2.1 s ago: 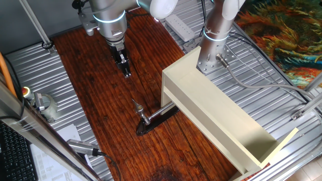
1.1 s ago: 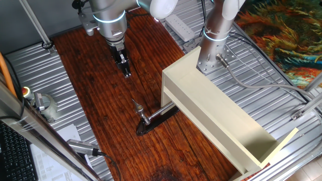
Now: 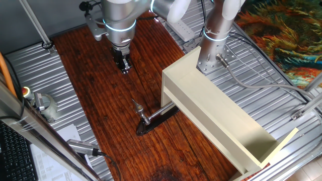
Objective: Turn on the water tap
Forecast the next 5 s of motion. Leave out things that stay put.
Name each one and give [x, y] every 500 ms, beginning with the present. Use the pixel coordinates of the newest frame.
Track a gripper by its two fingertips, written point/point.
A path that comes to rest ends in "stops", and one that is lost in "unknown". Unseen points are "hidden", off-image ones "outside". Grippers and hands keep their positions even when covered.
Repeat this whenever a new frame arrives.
gripper: [124, 74]/[119, 66] [121, 70]/[121, 70] [122, 69]/[122, 69] [123, 68]/[123, 68] [123, 69]/[123, 69] [123, 75]/[123, 75] [124, 78]/[124, 78] [130, 85]/[130, 85] [130, 87]/[130, 87] [129, 91]/[129, 91] [129, 93]/[129, 93]

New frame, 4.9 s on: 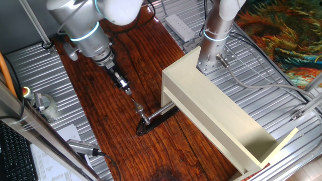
gripper: [129, 93]/[129, 93] [130, 92]/[130, 92] [129, 93]/[129, 93] [138, 91]/[138, 91] [137, 95]/[137, 95] [136, 98]/[136, 98] [136, 98]/[136, 98] [136, 99]/[136, 99] [135, 100]/[135, 100] stops

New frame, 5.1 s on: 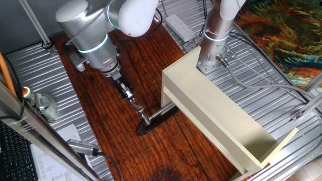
gripper: [133, 102]/[133, 102] [132, 102]/[132, 102] [131, 103]/[131, 103] [130, 104]/[130, 104] [129, 103]/[129, 103] [129, 99]/[129, 99] [128, 93]/[128, 93] [124, 94]/[123, 91] [121, 98]/[121, 94] [120, 101]/[119, 97] [121, 98]/[120, 97]

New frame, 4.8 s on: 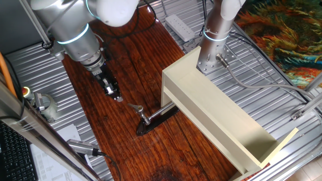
gripper: [121, 99]/[120, 96] [121, 98]/[121, 98] [125, 100]/[121, 99] [130, 100]/[125, 101] [134, 101]/[130, 104] [136, 102]/[133, 105] [133, 101]/[130, 104] [131, 103]/[130, 104] stops

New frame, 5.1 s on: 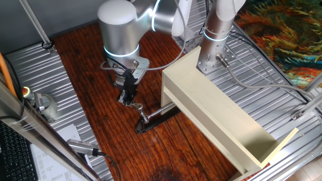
gripper: [131, 104]/[130, 105] [131, 104]/[130, 105] [131, 104]/[130, 105] [131, 104]/[130, 106] [130, 105]/[130, 106] [130, 106]/[130, 107] [130, 107]/[129, 108] [129, 107]/[129, 108] [129, 108]/[129, 109] [129, 108]/[129, 109] [128, 110]/[128, 111]

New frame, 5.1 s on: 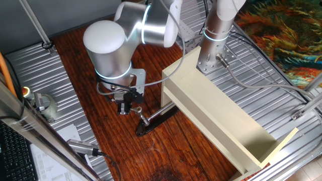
gripper: [128, 110]/[128, 111] [128, 110]/[128, 111] [128, 110]/[128, 111] [128, 110]/[128, 112] [127, 106]/[126, 112] [125, 100]/[123, 108] [122, 92]/[118, 100] [119, 89]/[115, 92] [119, 88]/[114, 89] [119, 89]/[114, 88] [117, 90]/[114, 88]

